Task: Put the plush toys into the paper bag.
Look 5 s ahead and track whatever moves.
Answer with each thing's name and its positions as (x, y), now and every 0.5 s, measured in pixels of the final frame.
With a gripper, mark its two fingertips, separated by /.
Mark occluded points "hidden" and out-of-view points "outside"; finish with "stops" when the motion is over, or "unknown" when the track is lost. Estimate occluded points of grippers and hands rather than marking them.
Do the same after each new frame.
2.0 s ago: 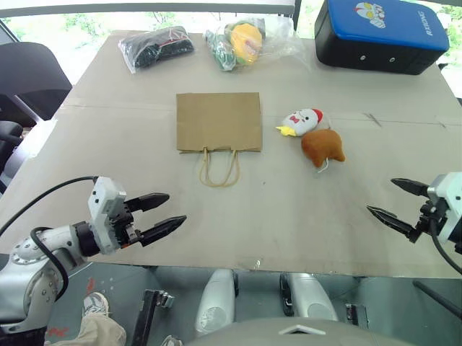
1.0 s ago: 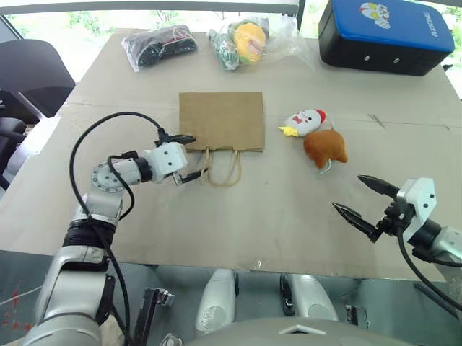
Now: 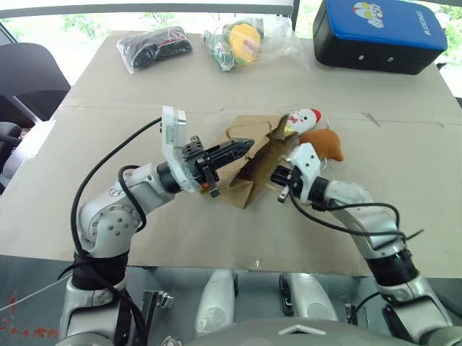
brown paper bag: (247, 159) (241, 159) (238, 160) (237, 147) (234, 144) (230, 139) (228, 142) (237, 145) (242, 141) (236, 133) (233, 130)
brown plush toy: (323, 147) (323, 147) (323, 147) (323, 147) (323, 147) (323, 147) (313, 145) (324, 119) (261, 140) (244, 140) (234, 139)
left gripper: (253, 141)/(254, 143) (248, 149)/(249, 151) (261, 147)/(262, 149) (260, 130)/(261, 133) (230, 118)/(231, 120) (206, 107)/(208, 109) (201, 107)/(202, 110) (210, 105)/(212, 107) (230, 102)/(232, 104) (204, 103)/(206, 105) (189, 102)/(191, 104)
right gripper: (258, 168)/(257, 171) (295, 167)/(294, 170) (261, 172)/(260, 175) (231, 163)/(230, 167) (244, 162)/(240, 171) (263, 151)/(252, 171) (310, 136)/(308, 145) (324, 110)/(322, 114) (261, 125)/(257, 134) (287, 108)/(280, 118) (295, 116)/(288, 127)

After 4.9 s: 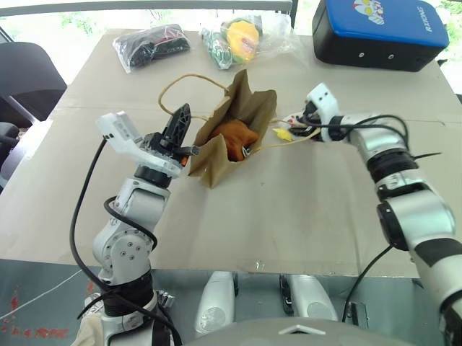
brown paper bag: (233, 130) (232, 130) (232, 130) (237, 129) (234, 128) (219, 135) (212, 146) (206, 152) stops
brown plush toy: (234, 140) (234, 136) (233, 132) (239, 131) (237, 133) hidden hidden hidden (212, 159) stops
white chicken plush toy: (297, 125) (292, 111) (288, 96) (293, 68) (272, 97) (248, 122) (252, 131) (269, 144) (286, 145) (298, 117) (295, 128)
left gripper: (187, 103)/(189, 105) (196, 98)/(199, 100) (206, 92)/(208, 94) (218, 97)/(220, 99) (210, 78)/(213, 81) (218, 83)/(220, 86) (210, 93)/(213, 95) (194, 97)/(196, 99) (183, 101)/(186, 103) (186, 104)/(188, 106) (177, 105)/(180, 107)
right gripper: (296, 118)/(288, 130) (293, 105)/(287, 116) (290, 92)/(285, 102) (293, 64)/(288, 74) (272, 93)/(268, 103) (233, 117)/(231, 126) (243, 133)/(238, 144) (271, 151)/(263, 164) (295, 164)/(281, 179) (310, 152)/(298, 175) (283, 123)/(276, 138)

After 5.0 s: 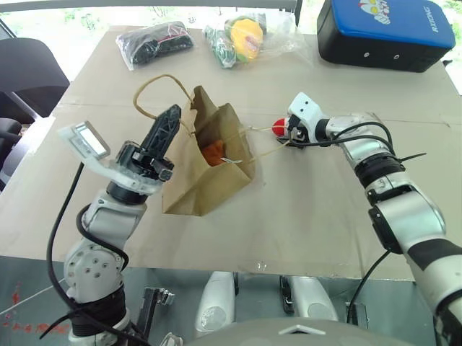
brown paper bag: (206, 155) (215, 155) (233, 164) (237, 166) (237, 168) (239, 167) (238, 167) (238, 163) (241, 148) (245, 133) (243, 133)
brown plush toy: (212, 156) hidden (238, 170) (238, 170) (238, 170) hidden hidden hidden hidden (265, 138) (260, 142)
white chicken plush toy: (295, 128) (341, 88) (332, 62) (274, 76) (244, 125) (240, 143) (238, 147) (236, 148) (238, 139) (240, 129) (236, 132)
left gripper: (177, 105)/(180, 107) (192, 63)/(196, 66) (214, 120)/(217, 123) (215, 132)/(217, 135) (206, 138)/(208, 140) (196, 136)/(199, 138) (189, 132)/(192, 135) (187, 126)/(189, 129) (192, 113)/(194, 116) (197, 100)/(198, 103) (191, 107)/(198, 110)
right gripper: (283, 123)/(276, 138) (335, 79)/(329, 87) (323, 49)/(317, 54) (263, 60)/(258, 65) (235, 111)/(230, 116) (251, 132)/(245, 142) (285, 139)/(278, 160) (301, 137)/(289, 156) (285, 120)/(278, 133) (270, 104)/(266, 110) (293, 117)/(287, 133)

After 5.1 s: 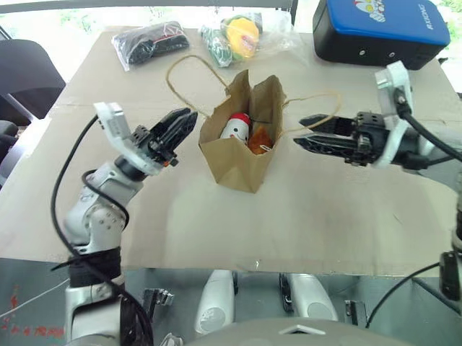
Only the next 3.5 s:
brown paper bag: (243, 134) (243, 134) (248, 122) (263, 121) (266, 153) (279, 160) (275, 161) (274, 161)
white chicken plush toy: (235, 133) (239, 132) (238, 123) hidden hidden hidden (267, 153) (267, 153)
left gripper: (189, 109)/(197, 112) (200, 146)/(221, 159) (218, 135)/(242, 149) (230, 137)/(234, 139) (221, 147)/(224, 149) (234, 153)/(238, 155) (204, 161)/(214, 172) (187, 180)/(200, 194)
right gripper: (300, 121)/(293, 140) (261, 158)/(258, 163) (237, 160)/(235, 165) (278, 148)/(266, 176) (362, 157)/(346, 186) (379, 161)/(364, 191) (381, 164)/(367, 195) (389, 170)/(375, 202)

